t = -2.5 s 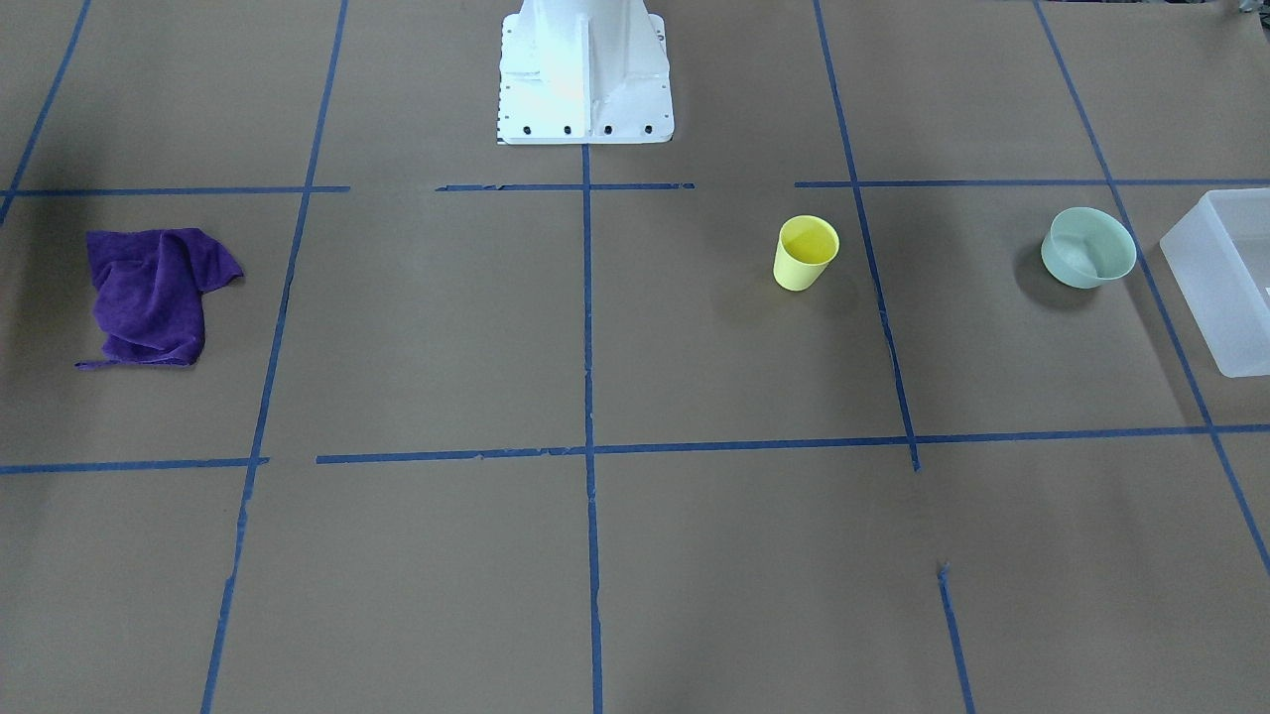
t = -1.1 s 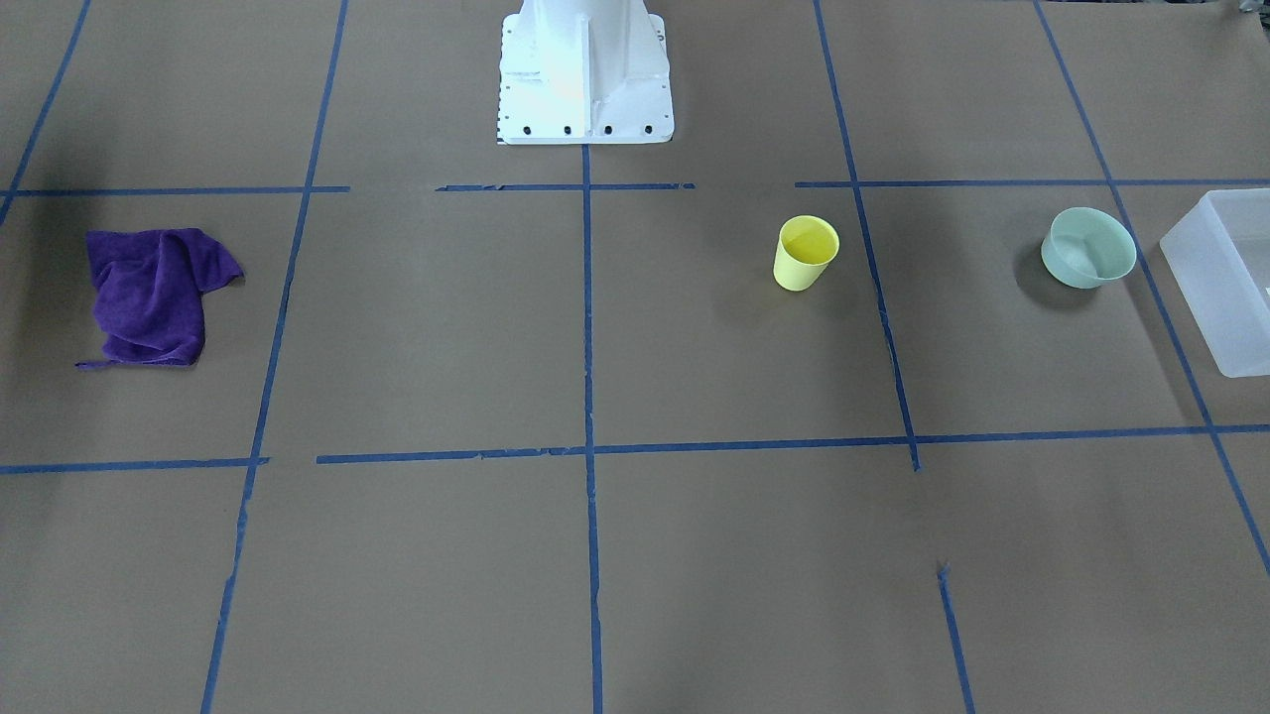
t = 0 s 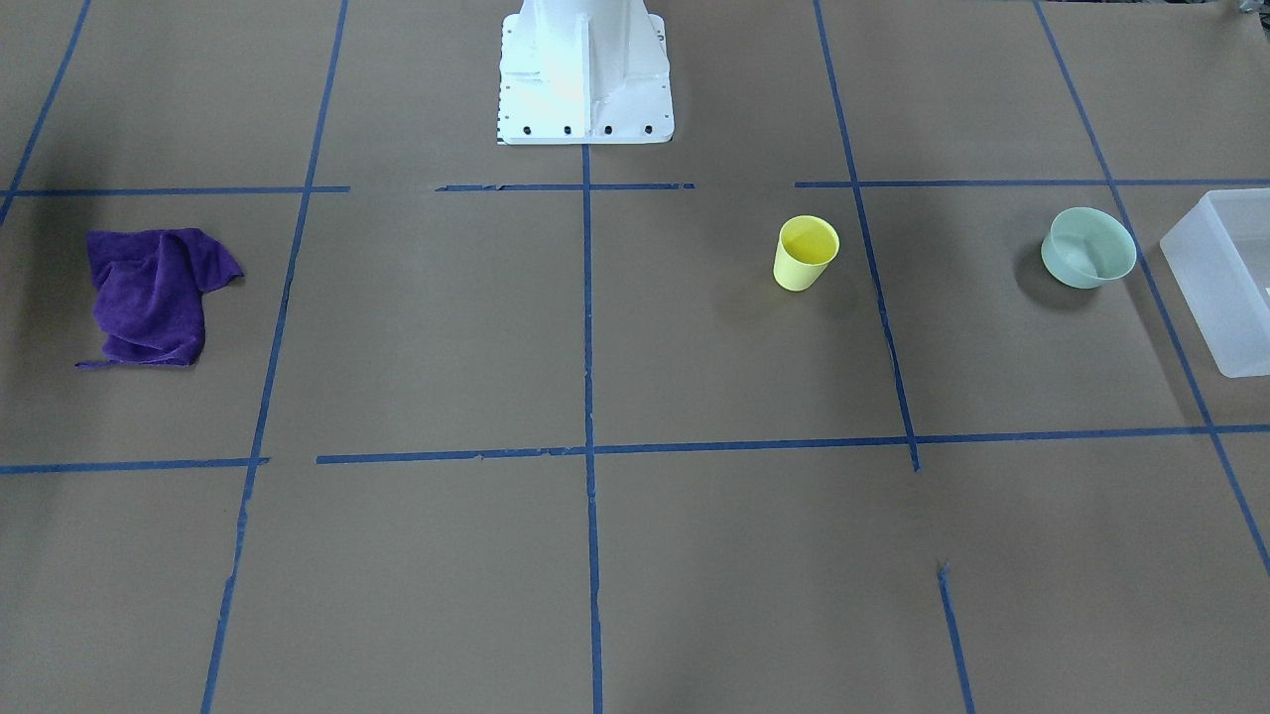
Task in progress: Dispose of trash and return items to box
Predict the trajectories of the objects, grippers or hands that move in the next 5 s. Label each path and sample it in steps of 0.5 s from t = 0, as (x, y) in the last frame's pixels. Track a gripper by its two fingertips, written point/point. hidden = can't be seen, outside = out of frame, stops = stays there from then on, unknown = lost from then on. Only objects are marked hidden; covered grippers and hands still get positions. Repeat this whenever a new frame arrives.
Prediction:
yellow cup: (804, 252) (804, 252) (804, 252) (804, 252) (804, 252) (804, 252) (804, 252) (804, 252) (804, 252) (804, 252) (883, 240)
robot's left gripper: outside outside outside outside (1209, 293)/(1132, 267) (990, 277)/(923, 262) (896, 252)/(834, 248) (874, 248)/(813, 248) (861, 258)/(801, 260) (834, 265)/(813, 266) (830, 247)/(827, 247)

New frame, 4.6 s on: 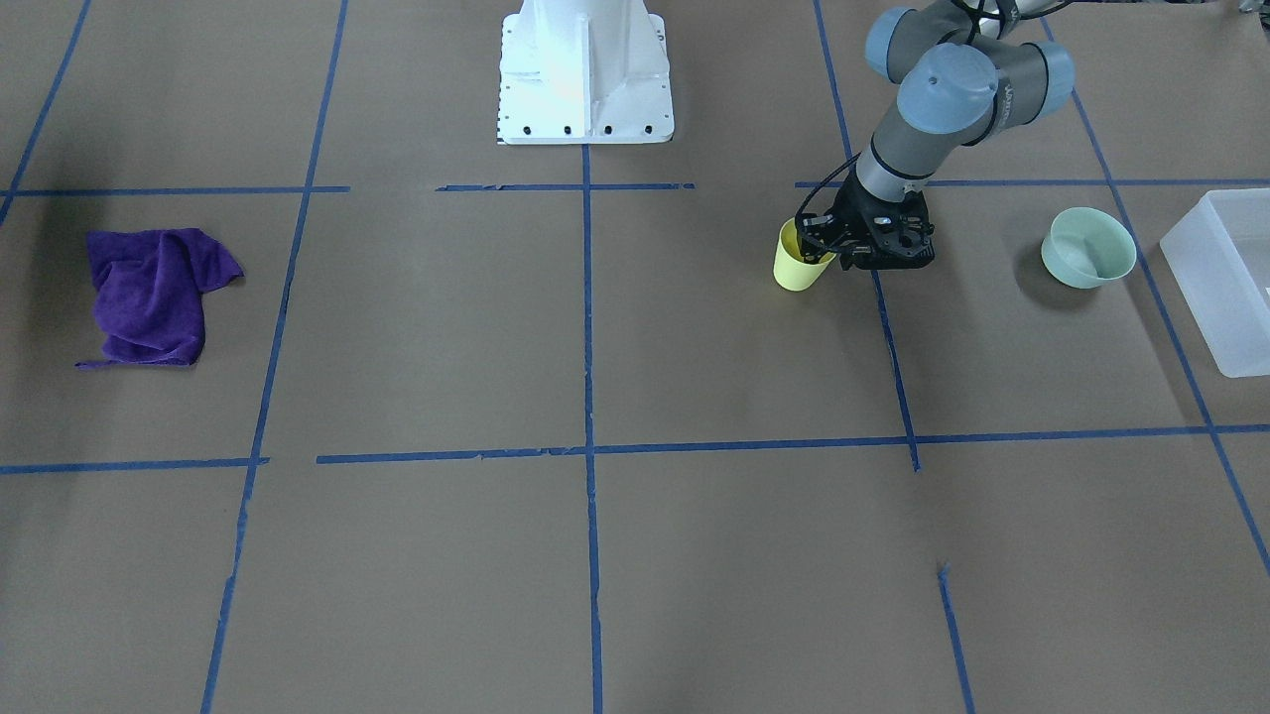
yellow cup: (804, 252) (892, 239) (992, 228) (1258, 259) (1268, 264) stops
robot's left gripper: (831, 265)/(815, 266) (835, 245)/(833, 245) (1029, 238)/(1026, 238) outside outside outside outside outside outside outside outside
robot's right gripper: outside outside (4, 312)/outside (9, 314)/outside (10, 315)/outside (13, 315)/outside (22, 316)/outside (24, 317)/outside (26, 318)/outside (61, 317)/outside (153, 298)/(93, 312)

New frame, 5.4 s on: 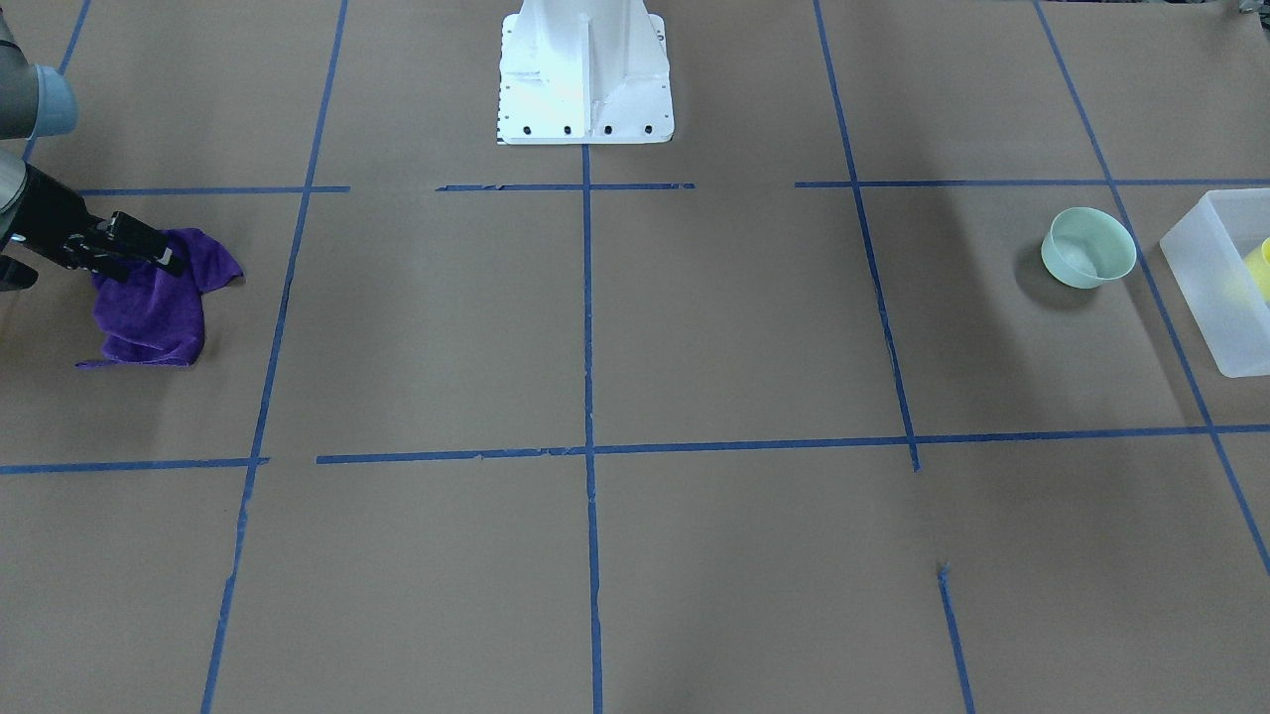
purple cloth: (155, 294) (155, 294) (155, 294) (157, 293) (136, 287) (82, 277) (54, 272) hidden hidden hidden hidden
robot's left gripper: outside outside outside outside outside outside/(1226, 280) (1244, 315)/(1171, 300) (1228, 316)/(1157, 302) (1223, 316)/(1152, 302) (1213, 316)/(1142, 301) (1151, 302)/(1085, 292)
robot's right gripper: (183, 273)/(131, 279) (206, 255)/(157, 257) (205, 253)/(165, 253) (188, 255)/(185, 255) (168, 258)/(165, 258) (1, 225)/outside outside outside outside outside outside

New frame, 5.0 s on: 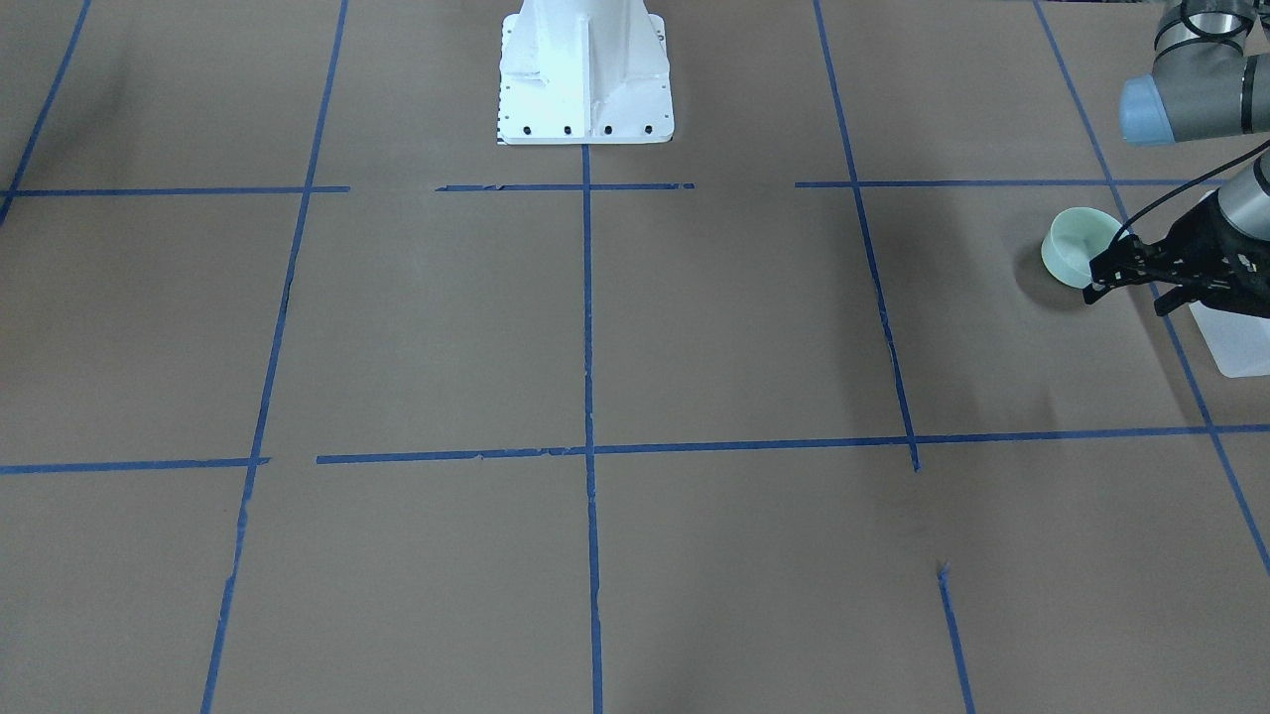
pale green bowl: (1087, 246) (1087, 246) (1087, 246) (1087, 246) (1087, 246) (1091, 249) (1095, 252) (1147, 239) hidden hidden hidden
robot's left gripper: (1151, 305)/(1085, 294) (1131, 266)/(1068, 260) (1063, 244)/(1005, 242) (1070, 233)/(1011, 234) (1073, 243)/(1018, 245) (1058, 248)/(1020, 249) (1051, 256)/(1048, 257) (1091, 238)/(1088, 238) outside outside outside

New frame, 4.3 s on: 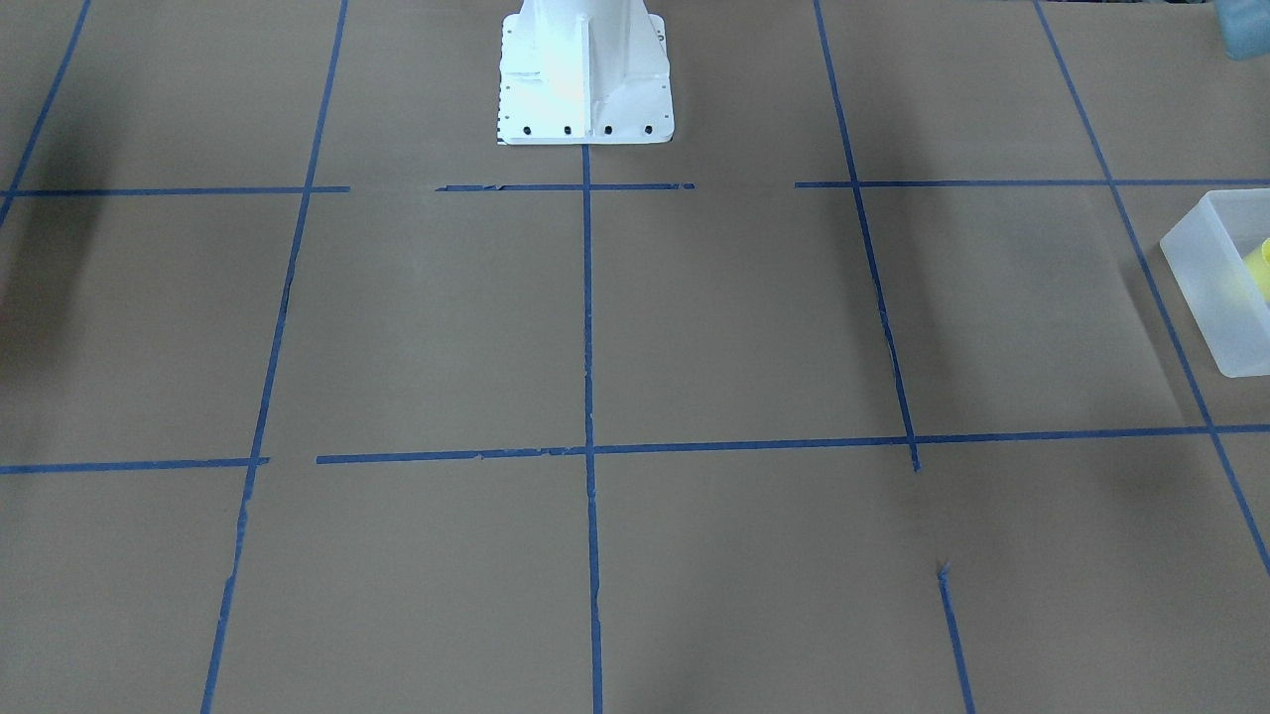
robot's right gripper: outside outside outside outside outside outside outside outside outside (4, 265)/outside outside

